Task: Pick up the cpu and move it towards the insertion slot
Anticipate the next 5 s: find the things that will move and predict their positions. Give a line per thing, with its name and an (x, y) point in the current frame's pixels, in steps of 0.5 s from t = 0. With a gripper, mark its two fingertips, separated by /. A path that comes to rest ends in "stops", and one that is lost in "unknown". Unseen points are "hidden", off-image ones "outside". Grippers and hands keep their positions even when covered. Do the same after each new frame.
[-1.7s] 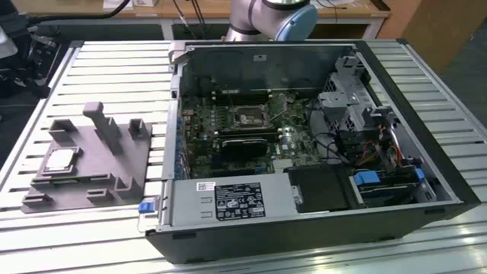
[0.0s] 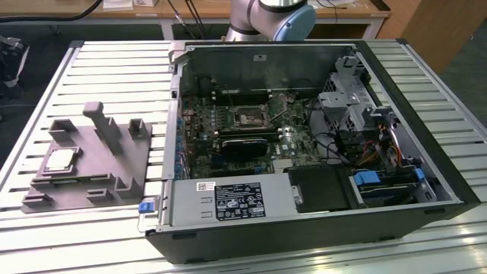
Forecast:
gripper: (17, 96)/(17, 96) (18, 99)/(17, 99) (28, 102)/(13, 103) (36, 106)/(10, 107) (43, 108)/(4, 110) (46, 112)/(4, 114) (47, 117)/(5, 119) (48, 121)/(7, 123) (51, 124)/(10, 127) (53, 127)/(14, 130) (56, 131)/(17, 133)

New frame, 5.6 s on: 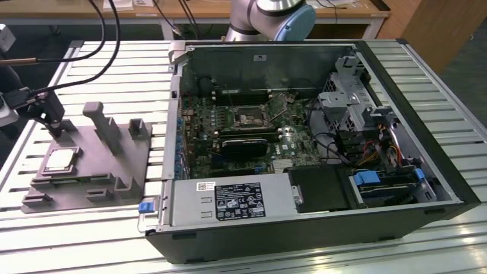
gripper: (58, 134)/(20, 137) (61, 138)/(23, 140) (63, 141)/(25, 143) (65, 146)/(28, 148) (67, 149)/(31, 151) (69, 151)/(34, 153) (71, 154)/(36, 156) (74, 156)/(39, 159) (76, 158)/(42, 160) stops

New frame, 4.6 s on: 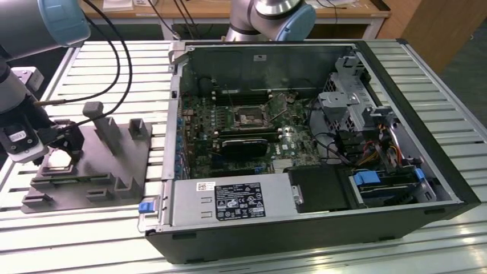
silver CPU chip: (60, 159) (60, 159) (60, 159) (60, 159) (59, 158) (58, 156) (57, 155) (52, 151) (46, 145) (43, 142) (41, 140)
gripper: (77, 159)/(43, 161) (78, 159)/(45, 162) (77, 160)/(47, 162) (77, 160)/(48, 163) (76, 161)/(50, 163) (74, 161)/(52, 163) (71, 157)/(48, 159) (66, 152)/(42, 154) (62, 147)/(37, 148) (59, 143)/(33, 145) (56, 140)/(30, 142)

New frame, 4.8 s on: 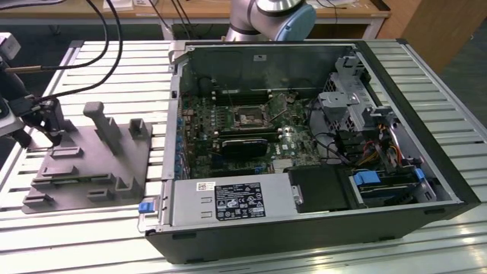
silver CPU chip: (42, 141) (40, 138) (39, 137) (38, 136) (38, 136) (38, 135) (38, 135) (37, 134) (33, 131) (27, 124) (21, 116)
gripper: (57, 141)/(31, 143) (55, 139)/(29, 141) (54, 138)/(28, 140) (54, 137)/(27, 139) (54, 137)/(28, 139) (54, 137)/(28, 138) (54, 137)/(28, 138) (53, 136)/(27, 138) (51, 133)/(24, 134) (46, 127)/(18, 129) (39, 118)/(10, 120)

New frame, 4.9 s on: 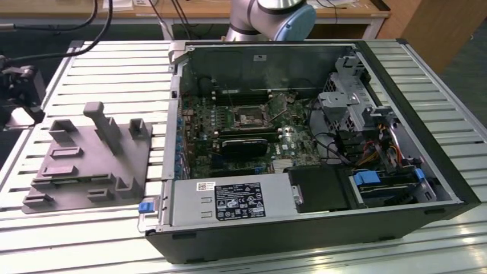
silver CPU chip: (21, 117) (18, 110) (16, 103) (13, 96) (10, 88) (21, 88) (32, 88) (43, 88) (53, 86) (63, 85) (71, 82)
gripper: (40, 120)/(12, 122) (32, 111)/(3, 112) (24, 101)/outside (18, 93)/outside (28, 92)/outside (40, 91)/(9, 93) (51, 91)/(20, 92) (62, 90)/(31, 92) (72, 89)/(42, 91) (82, 88)/(52, 90) (88, 85)/(59, 87)

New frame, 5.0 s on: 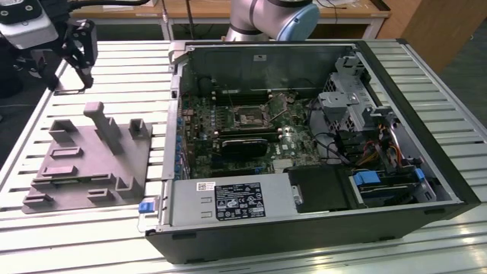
silver CPU chip: (71, 82) (77, 80) (84, 77) (91, 75) (100, 73) (109, 72) (118, 70) (128, 69) (136, 68) (143, 67) (147, 67)
gripper: (88, 85)/(59, 87) (95, 82)/(66, 84) (102, 79)/(73, 81) (108, 77)/(80, 79) (117, 75)/(89, 77) (126, 74)/(98, 76) (135, 73)/(108, 75) (143, 72)/(117, 74) (152, 71)/(125, 73) (159, 70)/(133, 72) (162, 70)/(136, 71)

